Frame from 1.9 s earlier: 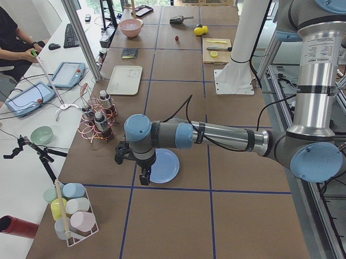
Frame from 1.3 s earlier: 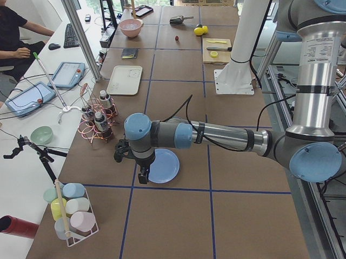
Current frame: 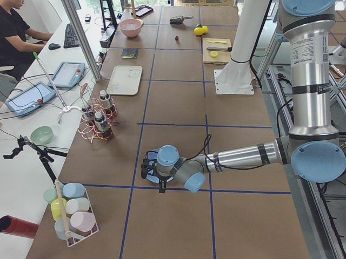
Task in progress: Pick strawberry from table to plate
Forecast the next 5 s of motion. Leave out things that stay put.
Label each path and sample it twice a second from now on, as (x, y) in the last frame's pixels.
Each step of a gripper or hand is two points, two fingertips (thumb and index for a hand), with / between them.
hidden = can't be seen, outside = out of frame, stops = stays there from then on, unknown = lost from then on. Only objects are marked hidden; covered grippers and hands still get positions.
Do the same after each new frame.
blue plate: (162, 166) (162, 166) (162, 166) (162, 166) (159, 154) (154, 132) (148, 109) (154, 93) (168, 81) (175, 77) (178, 77)
hand on the left: (44, 45)/(48, 47) (44, 44)/(48, 46) (40, 51)/(43, 53) (34, 59)/(38, 61) (31, 63)/(35, 66) (32, 64)/(35, 66) (32, 65)/(35, 67) (32, 64)/(35, 66) (32, 63)/(36, 64) stops
hand on the right: (53, 37)/(57, 36) (53, 34)/(57, 33) (48, 41)/(52, 40) (42, 49)/(45, 49) (39, 53)/(43, 54) (40, 53)/(43, 54) (41, 53)/(44, 53) (41, 52)/(44, 52) stops
robot's left gripper: (161, 188)/(163, 172) (162, 189)/(163, 174) (163, 189)/(164, 178) (163, 185)/(164, 183) (160, 178)/(161, 176) (147, 154)/(147, 153) (143, 122)/(143, 122) (163, 95)/(163, 95) (176, 84)/(176, 84) (183, 85)/(182, 84) (184, 88)/(183, 86)

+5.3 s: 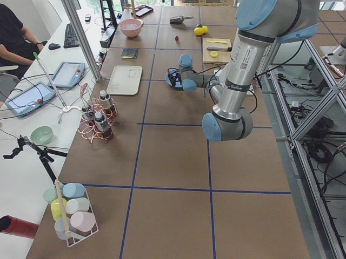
red strawberry: (177, 38) (177, 38) (177, 38) (177, 38) (177, 38) (177, 38) (177, 38) (177, 38) hidden hidden (176, 57)
robot's left gripper: (184, 89)/(182, 85) (176, 87)/(171, 77) (167, 85)/(163, 74) (163, 86)/(160, 74) (163, 87)/(160, 75) (163, 88)/(159, 77) (163, 88)/(160, 77) (163, 89)/(160, 78) (163, 89)/(160, 78) (159, 96)/(157, 85) (151, 115)/(153, 103)
robot's right gripper: (164, 2)/outside (162, 6)/(162, 3) (162, 17)/(162, 14) (168, 29)/(169, 25) (173, 36)/(173, 31) (175, 40)/(174, 34) (176, 40)/(175, 35) (176, 40)/(176, 37) (175, 38)/(175, 37) (170, 41)/(170, 40) (175, 58)/(175, 56)

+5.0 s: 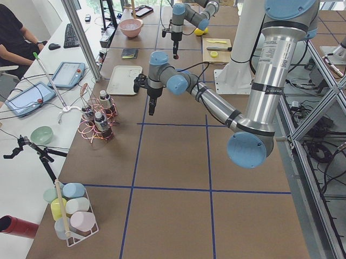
red strawberry: (176, 57) (177, 66) (178, 75) (178, 78) stops
robot's left gripper: (152, 113)/(154, 102) (148, 124)/(152, 112) (147, 125)/(151, 114) (147, 126)/(151, 114) (147, 127)/(151, 115) (143, 129)/(147, 117) (135, 141)/(141, 128) (135, 160)/(143, 145) (142, 170)/(149, 154) (156, 180)/(161, 162) (152, 180)/(156, 162)
robot's right gripper: (174, 56)/(175, 55) (177, 72)/(177, 70) (177, 78)/(177, 76) (178, 79)/(178, 77) (177, 79)/(177, 74) (169, 64)/(171, 59) (164, 42)/(165, 36) (164, 21)/(163, 15) (170, 6)/(168, 1) (168, 2)/outside outside

